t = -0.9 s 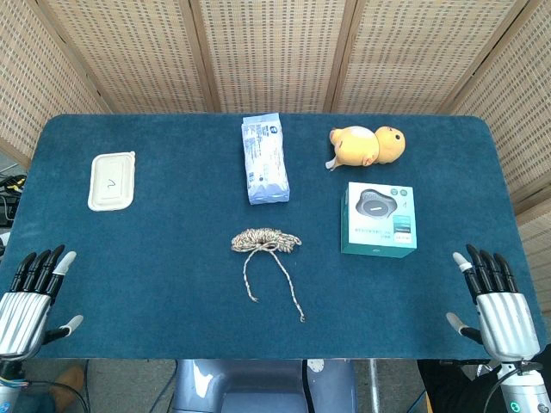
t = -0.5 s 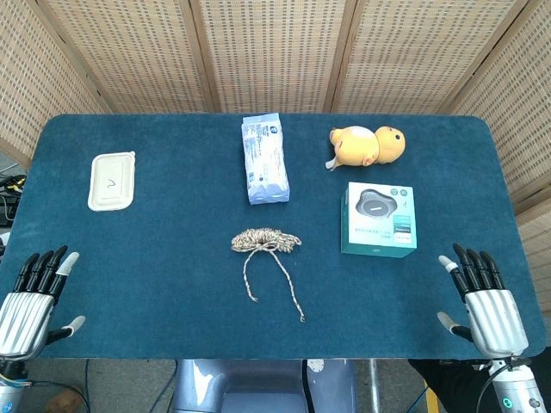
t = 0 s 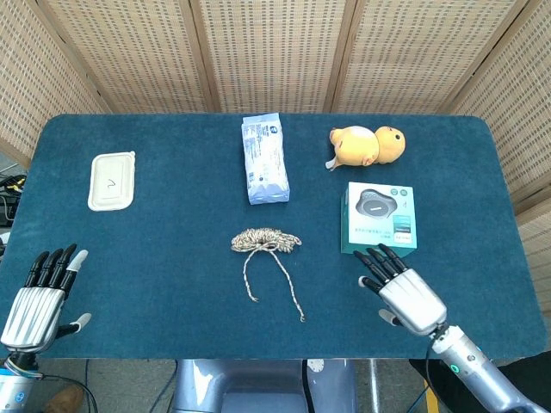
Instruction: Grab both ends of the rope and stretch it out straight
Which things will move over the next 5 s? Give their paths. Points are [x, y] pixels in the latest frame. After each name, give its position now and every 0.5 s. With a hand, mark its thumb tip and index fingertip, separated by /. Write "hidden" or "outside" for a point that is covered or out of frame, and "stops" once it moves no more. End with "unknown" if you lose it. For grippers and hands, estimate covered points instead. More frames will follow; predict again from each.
left robot hand: [89, 315]/[85, 251] [92, 313]/[90, 251] [94, 313]/[93, 250] [95, 313]/[95, 251] [96, 314]/[96, 251] [97, 315]/[98, 252] [97, 315]/[98, 252] [97, 315]/[98, 252] [97, 314]/[98, 252] [97, 315]/[99, 252] [122, 304]/[136, 246]
right robot hand: [381, 311]/[361, 281] [322, 303]/[314, 293] [292, 314]/[282, 308] [294, 317]/[285, 311] [310, 310]/[301, 302] [328, 297]/[317, 280] [323, 300]/[314, 282] [320, 300]/[313, 283] [321, 299]/[315, 285] [320, 296]/[315, 286] [320, 287]/[316, 278]

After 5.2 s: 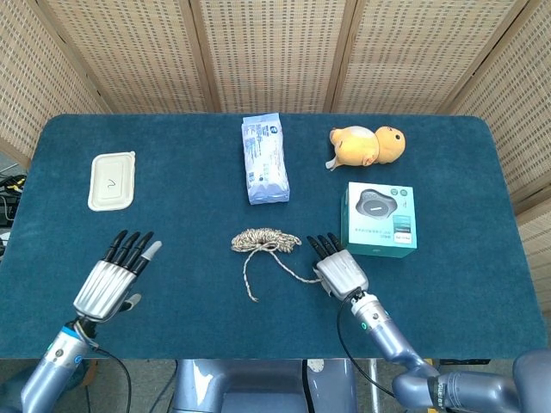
bundled beige rope: [269, 247] [269, 246] [269, 246] [269, 246] [269, 246] [269, 246] [269, 246] [267, 245] [258, 246] [252, 251] [255, 252]
left robot hand: [139, 296]/[159, 243] [200, 288]/[223, 256] [235, 289]/[250, 273] [248, 295]/[260, 282] [253, 298]/[264, 284] [256, 298]/[265, 286] [256, 297]/[263, 288] [227, 278]/[234, 269] [169, 250]/[174, 239] [129, 247]/[135, 217] [105, 264]/[105, 204]
right robot hand: [321, 281]/[316, 273] [322, 277]/[316, 268] [320, 277]/[314, 268] [320, 276]/[314, 268] [321, 276]/[315, 268] [321, 277]/[316, 268] [322, 277]/[316, 268] [330, 271]/[324, 262] [358, 257]/[353, 246] [389, 255]/[381, 227] [396, 269]/[389, 215]

